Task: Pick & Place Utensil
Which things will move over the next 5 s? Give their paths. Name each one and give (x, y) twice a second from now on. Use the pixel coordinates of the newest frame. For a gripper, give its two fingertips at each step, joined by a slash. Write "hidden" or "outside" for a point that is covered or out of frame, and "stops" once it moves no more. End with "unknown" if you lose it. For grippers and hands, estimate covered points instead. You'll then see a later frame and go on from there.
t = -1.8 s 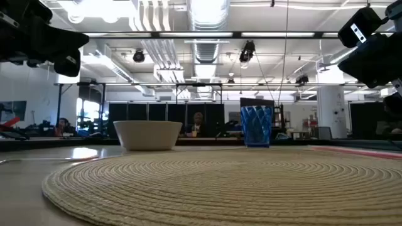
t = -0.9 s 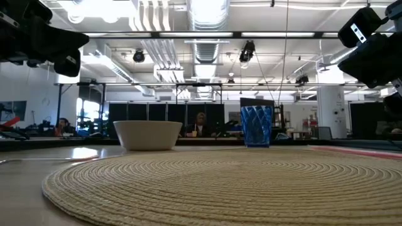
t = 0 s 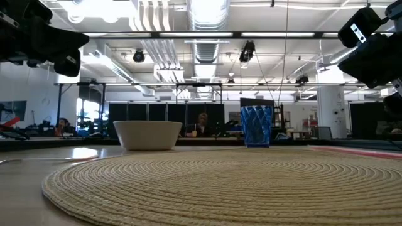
robot's left gripper: (85, 45)/(85, 45) (85, 45)/(85, 45) (85, 45)/(85, 45) (86, 46)/(86, 46) (99, 60)/(97, 57) (101, 50)/(101, 43) (107, 44)/(111, 37) (110, 40)/(116, 36) (112, 33)/(118, 30) (115, 42)/(120, 39) (123, 72)/(130, 69)
robot's right gripper: (340, 67)/(340, 67) (340, 67)/(340, 67) (340, 67)/(340, 67) (340, 67)/(340, 67) (340, 67)/(340, 67) (340, 65)/(340, 65) (340, 64)/(340, 64) (340, 64)/(340, 64) (340, 64)/(340, 64) (343, 62)/(342, 62) (355, 5)/(355, 5)

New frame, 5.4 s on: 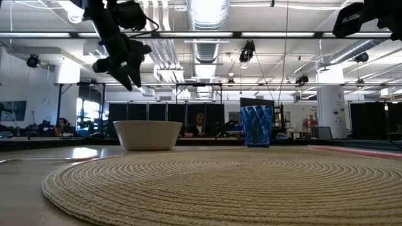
white bowl: (148, 135) (148, 135) (148, 135) (148, 135) (152, 134) (163, 106) (184, 66) (220, 58) (237, 86) (238, 118) (239, 129)
robot's left gripper: (129, 89)/(137, 88) (128, 109)/(136, 107) (129, 122)/(136, 121) (129, 126)/(134, 126) (132, 125)/(133, 125) (140, 96)/(140, 96) (157, 61)/(157, 61) (183, 64)/(183, 63) (191, 81)/(191, 81) (190, 101)/(190, 101) (191, 108)/(192, 108)

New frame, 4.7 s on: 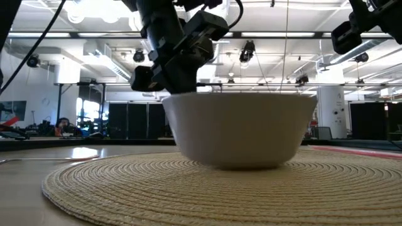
robot's left gripper: (191, 109)/(191, 109) (190, 109)/(192, 108) (188, 110)/(193, 106) (183, 99)/(194, 87) (180, 69)/(186, 59) (166, 66)/(170, 58) (172, 63)/(175, 57) (166, 75)/(170, 72) (162, 79)/(166, 76) stops
robot's right gripper: outside outside outside outside/(327, 3) (320, 6)/(313, 24) (314, 6)/(315, 17) (309, 18)/(316, 23) (295, 49)/(302, 52) (277, 80)/(285, 83) (264, 94)/(271, 97) (259, 106)/(266, 109)

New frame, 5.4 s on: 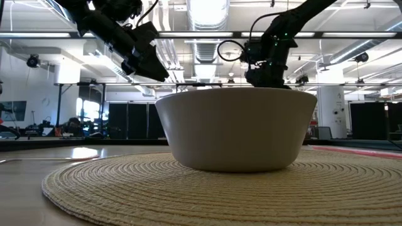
blue plastic cup: hidden hidden hidden hidden (290, 78) (292, 94) (294, 111) (294, 117) stops
robot's left gripper: (162, 79)/(166, 76) (162, 79)/(166, 76) (161, 81)/(165, 78) (159, 83)/(164, 80) (156, 87)/(161, 82) (159, 81)/(162, 75) (159, 81)/(162, 75) (159, 81)/(162, 75) (158, 81)/(162, 75) (158, 81)/(162, 75) (146, 85)/(150, 78)
robot's right gripper: (260, 111)/(266, 113) (266, 114)/(266, 114) (268, 104)/(268, 104) (274, 70)/(274, 70) (292, 70)/(292, 70) (309, 91)/(309, 91) (294, 99)/(294, 99) (291, 109)/(291, 109) (291, 108)/(292, 108) (290, 102)/(292, 104) (290, 77)/(292, 81)

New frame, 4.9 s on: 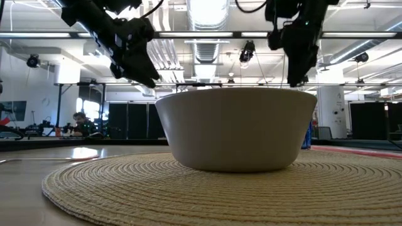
metal spoon: (36, 159) (36, 159) (36, 159) (36, 159) (36, 159) (36, 159) (36, 159) (37, 159) (46, 149) (85, 99) (121, 59)
robot's left gripper: (153, 85)/(157, 78) (124, 77)/(131, 65) (93, 67)/(102, 48) (66, 99)/(79, 86) (47, 128)/(63, 123) (26, 147)/(42, 148) (16, 162)/(31, 167) (16, 166)/(18, 167) (17, 158)/(17, 158) (75, 100)/(75, 100) (149, 39)/(149, 39)
robot's right gripper: (290, 83)/(292, 86) (297, 64)/(299, 69) (305, 59)/(307, 65) (307, 62)/(308, 68) (307, 62)/(308, 68) (307, 62)/(308, 68) (307, 62)/(308, 68) (307, 63)/(308, 68) (307, 62)/(308, 68) (308, 49)/(308, 55) (316, 28)/(313, 37)

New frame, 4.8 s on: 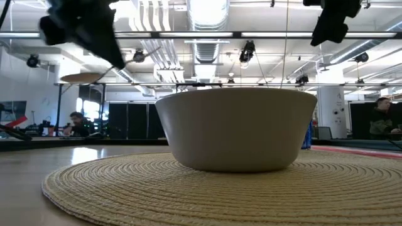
metal spoon: (109, 68) (139, 45) (165, 27) (177, 31) (187, 35) (188, 38) (189, 41) (193, 48) (211, 47) (222, 38) (223, 29)
robot's left gripper: (123, 63)/(123, 63) (166, 21)/(166, 21) (168, 27)/(168, 27) (180, 33)/(180, 33) (191, 36)/(191, 36) (193, 38)/(193, 38) (192, 40)/(193, 40) (192, 40)/(193, 40) (189, 36)/(200, 37) (167, 25)/(179, 25) (143, 35)/(155, 34)
robot's right gripper: (315, 37)/(313, 44) outside/(294, 8) outside (230, 2)/(230, 9) (213, 4)/(215, 14) (203, 11)/(207, 20) (203, 20)/(205, 24) (204, 24)/(204, 24) (217, 22)/(217, 22) (240, 8)/(240, 8) (233, 6)/(233, 6)

